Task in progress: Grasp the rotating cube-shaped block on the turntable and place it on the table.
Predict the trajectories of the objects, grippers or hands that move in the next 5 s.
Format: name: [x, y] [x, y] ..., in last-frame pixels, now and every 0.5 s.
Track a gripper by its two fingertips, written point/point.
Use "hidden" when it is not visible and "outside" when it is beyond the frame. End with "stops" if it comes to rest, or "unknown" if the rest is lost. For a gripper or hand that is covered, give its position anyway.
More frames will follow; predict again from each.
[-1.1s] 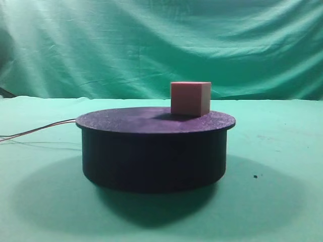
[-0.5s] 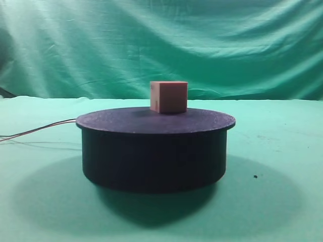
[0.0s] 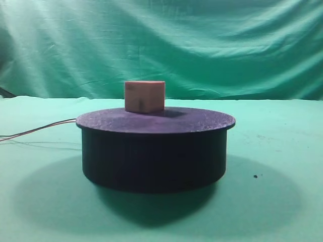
pink cube block: [144, 97] [124, 98] [117, 101] [129, 102] [153, 104] [179, 104] [208, 98] [269, 68] [297, 113] [301, 150] [301, 150]
black robot gripper: outside outside outside outside [157, 22]/[242, 62] [143, 61]/[222, 87] [188, 99]/[235, 105] [258, 80]/[295, 80] [271, 105]/[320, 102] outside outside

